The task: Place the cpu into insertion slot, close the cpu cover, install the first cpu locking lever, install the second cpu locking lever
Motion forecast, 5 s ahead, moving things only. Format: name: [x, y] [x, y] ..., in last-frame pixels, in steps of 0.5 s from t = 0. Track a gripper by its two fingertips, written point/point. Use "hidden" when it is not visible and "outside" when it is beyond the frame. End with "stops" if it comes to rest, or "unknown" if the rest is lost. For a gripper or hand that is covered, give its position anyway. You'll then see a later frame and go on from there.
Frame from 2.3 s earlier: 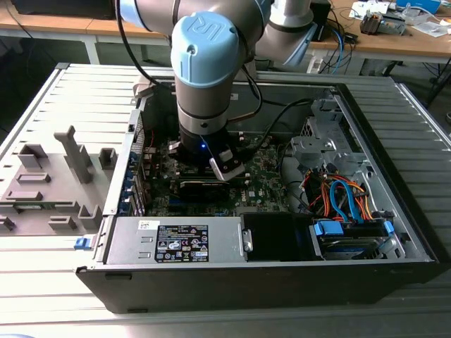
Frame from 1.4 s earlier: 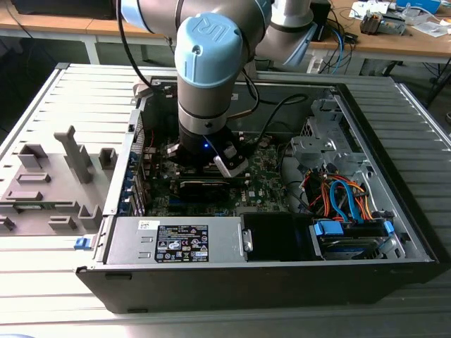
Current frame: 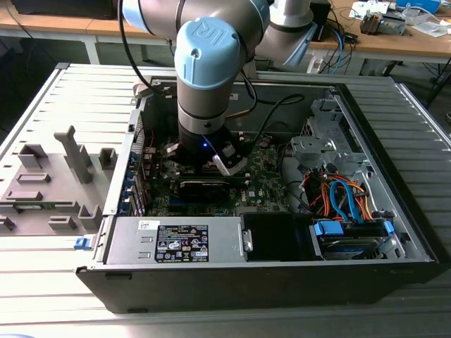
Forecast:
gripper: [198, 168]/[198, 168] [198, 168]/[197, 168] [197, 165]/[197, 165] [197, 158]/[197, 159] [197, 149]/[197, 149] [197, 141]/[196, 141] [197, 140]/[196, 141] [197, 145]/[197, 145] [210, 147]/[209, 147] [213, 150]/[212, 150] [212, 153]/[212, 153]

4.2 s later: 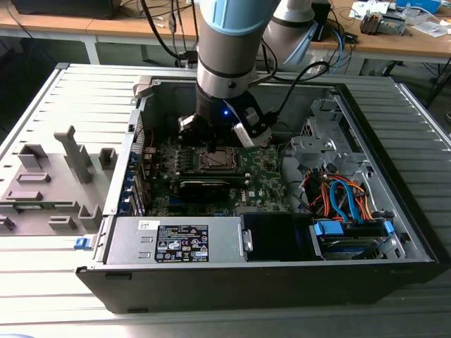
gripper: [212, 148]/[211, 148] [213, 151]/[213, 151] [212, 154]/[212, 154] [205, 158]/[205, 158] [200, 165]/[200, 165] [199, 168]/[199, 168] [197, 168]/[197, 168] [196, 166]/[196, 166] [196, 159]/[196, 159] [196, 150]/[196, 150] [197, 147]/[197, 147]

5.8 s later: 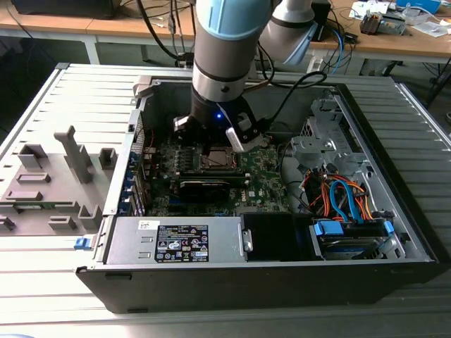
gripper: [206, 151]/[206, 151] [206, 156]/[206, 156] [206, 160]/[206, 160] [204, 164]/[204, 164] [200, 168]/[200, 168] [199, 172]/[198, 172] [198, 174]/[198, 174] [198, 173]/[198, 173] stops

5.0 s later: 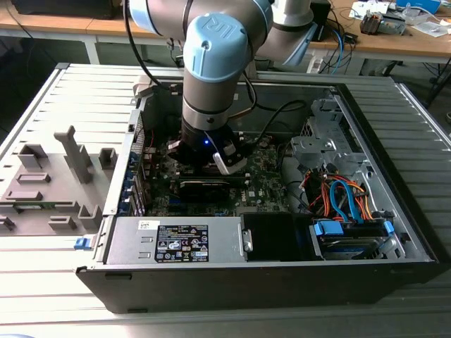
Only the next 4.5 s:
gripper: [198, 170]/[198, 170] [198, 170]/[198, 170] [198, 166]/[198, 166] [205, 164]/[205, 164] [215, 162]/[214, 162] [217, 160]/[217, 160] [217, 162]/[217, 162] [218, 154]/[218, 154] [218, 148]/[218, 148] [218, 148]/[218, 148]

